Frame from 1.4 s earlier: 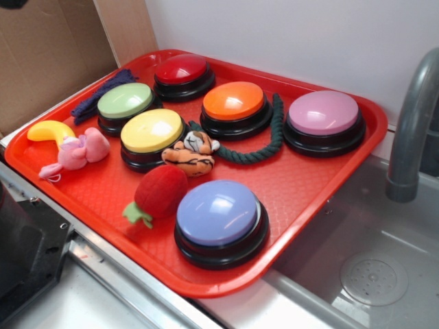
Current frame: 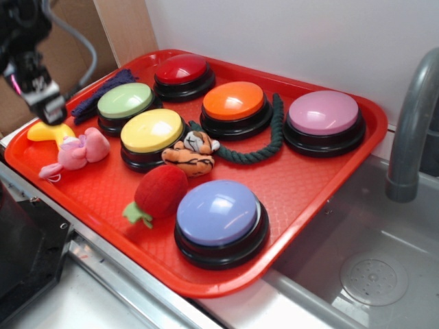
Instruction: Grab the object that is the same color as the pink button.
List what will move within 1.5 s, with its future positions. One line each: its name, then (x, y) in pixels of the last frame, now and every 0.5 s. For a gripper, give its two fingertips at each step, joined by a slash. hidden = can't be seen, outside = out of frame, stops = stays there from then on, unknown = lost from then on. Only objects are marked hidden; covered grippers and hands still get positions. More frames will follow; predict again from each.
pink plush bunny: (80, 152) (82, 151) (82, 147) (78, 138)
yellow toy banana: (54, 134) (48, 137) (44, 139) (45, 141)
robot's right gripper: (34, 89)/(58, 112) (69, 130)/(88, 152) (92, 145)/(109, 166) (86, 144)/(101, 159)

